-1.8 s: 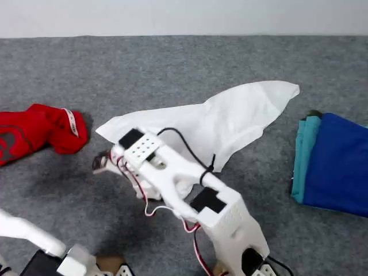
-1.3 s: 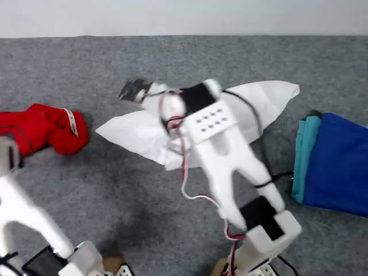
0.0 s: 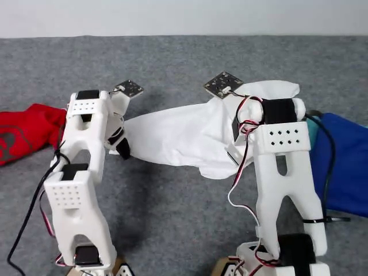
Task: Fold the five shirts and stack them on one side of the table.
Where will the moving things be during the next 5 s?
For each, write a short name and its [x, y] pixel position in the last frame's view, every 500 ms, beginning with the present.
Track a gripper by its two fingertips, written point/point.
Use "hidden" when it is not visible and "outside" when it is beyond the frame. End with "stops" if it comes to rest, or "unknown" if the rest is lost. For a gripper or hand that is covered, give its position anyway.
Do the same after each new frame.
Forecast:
white printed T-shirt: [204, 129] [204, 127] [193, 115] [181, 89] [187, 126] [191, 158] [195, 189] [201, 161] [196, 152] [192, 140] [191, 136]
left gripper: [109, 145]/[126, 158] [116, 139]/[123, 144] [95, 81]/[100, 82] [20, 16]/[28, 22] [23, 66]/[32, 75] [20, 101]/[31, 109] [17, 136]/[30, 144] [73, 110]/[81, 117] [84, 91]/[91, 97] [95, 69]/[100, 74] [102, 68]/[106, 73]
right gripper: [244, 152]/[249, 150] [254, 154]/[259, 151] [281, 124]/[289, 122] [352, 55]/[362, 57] [363, 68]/[367, 71] [363, 115]/[367, 118] [363, 162]/[367, 166] [305, 66]/[315, 66] [282, 56]/[291, 54] [268, 42]/[277, 39] [267, 47]/[275, 44]

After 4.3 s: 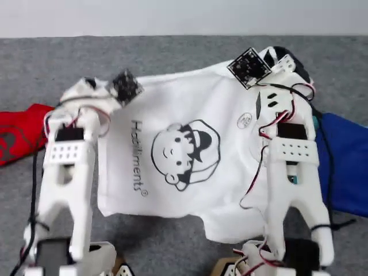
white printed T-shirt: [193, 147] [191, 129] [191, 145] [189, 152] [188, 158] [186, 163] [185, 164] [184, 165] [184, 162] [185, 159] [184, 159]
left gripper: [91, 80]/[97, 85] [100, 52]/[105, 57] [105, 93]/[109, 97] [101, 117]/[106, 120] [97, 141]/[102, 143] [90, 154]/[97, 155] [78, 152]/[88, 150] [85, 143]/[98, 141] [107, 126]/[116, 128] [102, 115]/[109, 115] [94, 106]/[105, 105]
right gripper: [269, 51]/[277, 48] [268, 30]/[277, 26] [266, 72]/[272, 70] [264, 115]/[270, 113] [263, 158]/[269, 156] [263, 182]/[270, 180] [265, 178]/[275, 174] [257, 162]/[270, 158] [246, 135]/[256, 132] [246, 125]/[254, 123] [238, 124]/[251, 121]

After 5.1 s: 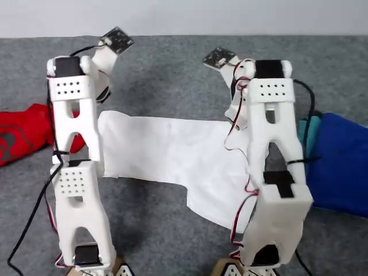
white printed T-shirt: [184, 159] [184, 159] [184, 159] [184, 159] [184, 158] [181, 153] [179, 150] stops
left gripper: [92, 105]/[105, 103] [158, 145]/[165, 150] [209, 190]/[210, 202] [213, 203]/[212, 221] [212, 203]/[212, 210] [213, 184]/[214, 189] [209, 159]/[212, 165] [199, 136]/[204, 143] [158, 129]/[168, 134] [109, 125]/[124, 126] [102, 136]/[118, 138]
right gripper: [237, 124]/[251, 121] [306, 126]/[319, 123] [353, 142]/[363, 139] [349, 166]/[359, 163] [347, 171]/[357, 168] [347, 171]/[357, 168] [347, 171]/[357, 168] [347, 171]/[357, 168] [343, 174]/[353, 171] [338, 177]/[348, 175] [337, 179]/[347, 176]

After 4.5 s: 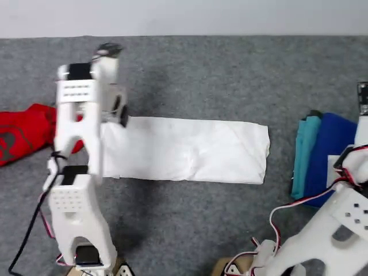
white printed T-shirt: [178, 150] [178, 150] [178, 150] [182, 149] [186, 149] [190, 148] [195, 149] [196, 151] [198, 154] stops
left gripper: [109, 125]/[124, 126] [102, 136]/[118, 138] [95, 147]/[113, 150] [128, 145]/[142, 148] [162, 143]/[171, 146] [195, 141]/[200, 144] [225, 147]/[228, 151] [223, 143]/[227, 148] [185, 117]/[194, 121] [165, 115]/[174, 118] [162, 117]/[169, 119]
right gripper: [338, 177]/[348, 175] [337, 179]/[347, 176] [335, 180]/[346, 178] [334, 181]/[344, 179] [333, 183]/[343, 180] [331, 184]/[342, 182] [319, 202]/[330, 200] [316, 206]/[328, 204] [307, 199]/[319, 197] [261, 164]/[273, 162] [232, 159]/[243, 156]

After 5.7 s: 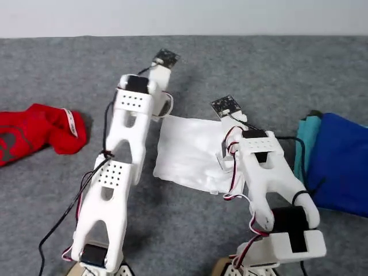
left gripper: [153, 117]/[161, 118] [158, 110]/[166, 112] [174, 129]/[181, 132] [169, 118]/[176, 120] [164, 116]/[172, 118] [161, 126]/[169, 128] [160, 139]/[167, 142] [159, 152]/[164, 156] [112, 138]/[123, 140] [40, 141]/[52, 140] [28, 144]/[40, 141]
right gripper: [229, 168]/[237, 165] [231, 158]/[240, 155] [226, 184]/[235, 181] [234, 180]/[243, 177] [240, 159]/[249, 156] [239, 142]/[248, 139] [234, 134]/[243, 132] [229, 126]/[239, 125] [231, 146]/[242, 143] [226, 182]/[238, 177] [231, 184]/[241, 180]

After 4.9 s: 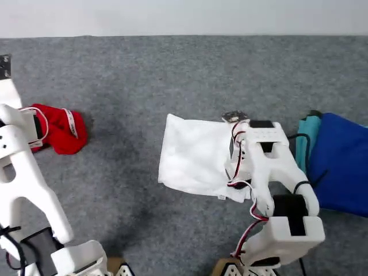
white printed T-shirt: [206, 158] [206, 158] [206, 158] [206, 158] [206, 158] [212, 155] [229, 129] [235, 122] [235, 120] stops
left gripper: [28, 144]/[40, 141] [28, 144]/[40, 141] [31, 146]/[43, 143] [34, 148]/[46, 145] [37, 152]/[48, 149] stops
right gripper: [237, 187]/[246, 184] [207, 170]/[222, 162] [215, 164]/[234, 158] [214, 158]/[236, 151] [210, 163]/[232, 156] [219, 162]/[237, 159] [247, 129]/[260, 129] [252, 114]/[265, 115] [243, 114]/[256, 116] [232, 116]/[245, 120] [225, 118]/[239, 122]

